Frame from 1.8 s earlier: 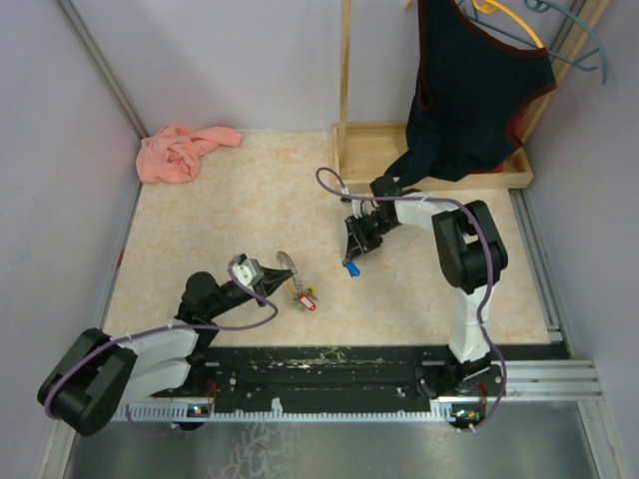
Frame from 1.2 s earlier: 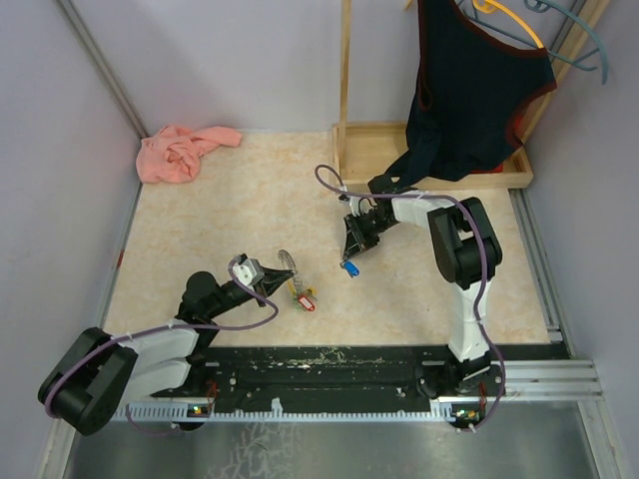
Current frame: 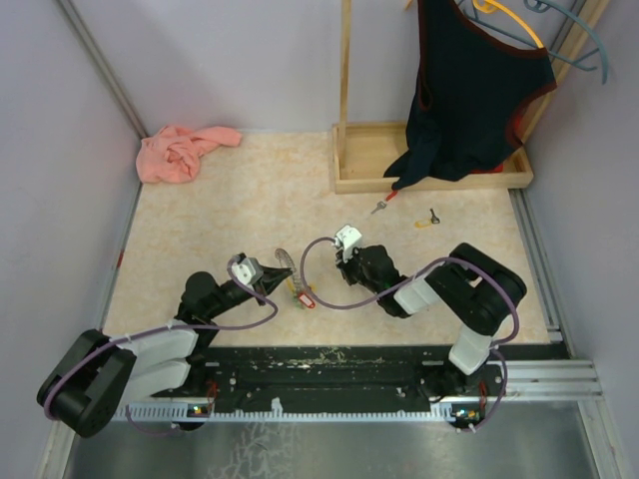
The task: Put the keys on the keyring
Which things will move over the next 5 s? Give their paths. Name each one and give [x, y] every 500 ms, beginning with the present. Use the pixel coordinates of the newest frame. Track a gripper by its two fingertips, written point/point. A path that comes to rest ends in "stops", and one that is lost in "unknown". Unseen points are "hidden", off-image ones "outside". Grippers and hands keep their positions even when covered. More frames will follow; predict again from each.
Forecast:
large keyring with colored tags: [295, 277] [294, 276] [293, 275] [293, 275] [293, 276] [293, 277] [294, 278] [294, 278] [295, 279] [301, 284] [307, 290]
key with blue tag: hidden hidden [342, 268] [342, 268] [342, 269] [342, 269] [340, 270] [338, 271] [342, 268] [337, 263] [322, 270]
robot's left gripper: [292, 271]/[292, 271] [291, 270]/[291, 270] [290, 268]/[290, 268] [291, 268]/[291, 268] [291, 269]/[291, 269] [291, 270]/[291, 270] [291, 270]/[291, 270] [291, 271]/[291, 271] [292, 272]/[292, 272] [299, 279]/[299, 279] [302, 283]/[302, 283]
robot's right gripper: [338, 259]/[338, 259] [332, 261]/[335, 258] [326, 251]/[334, 244] [336, 255]/[344, 249] [334, 260]/[338, 256] [335, 264]/[337, 262] [334, 265]/[336, 264] [336, 264]/[337, 264] [338, 255]/[338, 254] [335, 257]/[336, 257] [320, 268]/[320, 268]

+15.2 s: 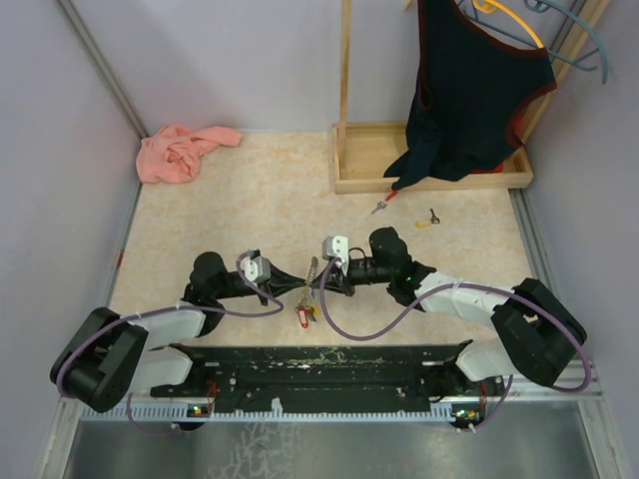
key with blue tag: [313, 290] [315, 288] [316, 286] [318, 283] [323, 283] [328, 285] [330, 287] [330, 287] [328, 284] hidden hidden
robot's left gripper: [306, 283]/[306, 283] [307, 281]/[307, 281] [306, 276]/[306, 276] [305, 271]/[305, 271] [300, 263]/[305, 270] [306, 273]/[310, 288] [317, 280]/[317, 290] [318, 288]/[318, 288] [314, 276]/[314, 276] [312, 268]/[312, 268] [298, 254]/[310, 269]

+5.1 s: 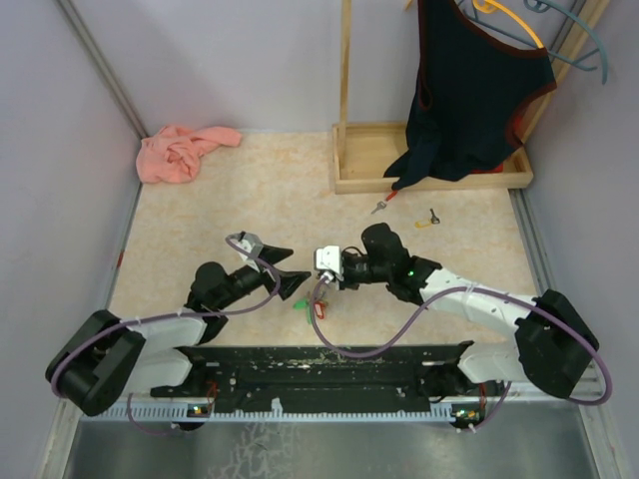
large keyring with colored tags: [316, 294] [316, 293] [314, 296] [314, 294] [315, 294] [316, 294] [315, 302] [313, 310] [319, 307] stops
key with blue tag: hidden hidden hidden hidden hidden hidden hidden [332, 306] [341, 316] stops
robot's left gripper: [293, 251]/[309, 271] [291, 257]/[308, 279] [300, 258]/[304, 264] [306, 267]/[311, 283] [314, 276]/[316, 289] [316, 284]/[316, 284] [312, 282]/[312, 282] [310, 279]/[310, 279] [307, 280]/[313, 290] [311, 293]/[319, 301] [313, 299]/[321, 305]
robot's right gripper: [318, 276]/[318, 275] [316, 277]/[316, 276] [316, 281]/[316, 280] [314, 280]/[314, 279] [314, 282]/[314, 281] [315, 280]/[315, 280] [317, 282]/[317, 281] [318, 293]/[318, 291] [328, 295]/[331, 288] [337, 301]/[341, 297] [334, 303]/[338, 299]

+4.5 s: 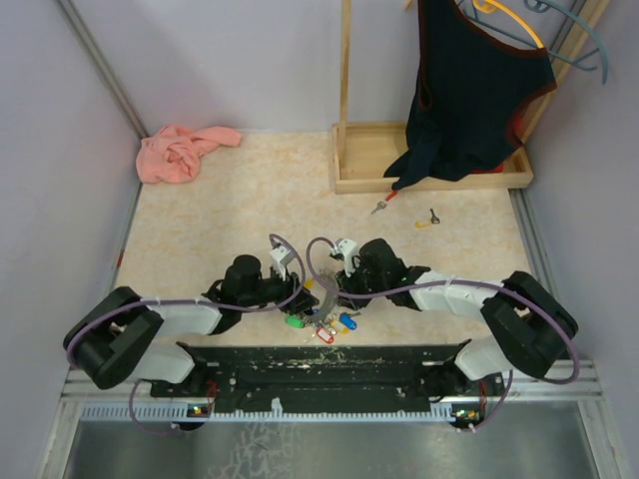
large keyring with colored tags: [321, 305] [320, 306] [319, 306] [319, 306] [319, 306] [311, 301] [310, 300] [309, 300] [308, 300] [306, 300] [317, 292]
key with blue tag: [345, 320] [343, 320] [342, 319] [342, 319] [342, 319] [333, 310] [332, 310] [330, 311] [327, 312] [325, 312] [331, 306]
robot's left gripper: [311, 293]/[319, 301] [313, 299]/[321, 305] [320, 299]/[326, 304] [320, 299]/[326, 302] [317, 299]/[324, 304] [312, 276]/[316, 281] [303, 287]/[309, 300] [310, 285]/[315, 300] [313, 289]/[316, 300] [316, 293]/[316, 293] [319, 278]/[319, 278]
robot's right gripper: [337, 302]/[341, 297] [334, 303]/[337, 299] [329, 305]/[330, 304] [329, 304]/[331, 303] [331, 305]/[331, 304] [322, 287]/[322, 286] [319, 288]/[319, 288] [316, 288]/[316, 288] [316, 290]/[316, 290] [316, 290]/[316, 290] [327, 285]/[328, 278]

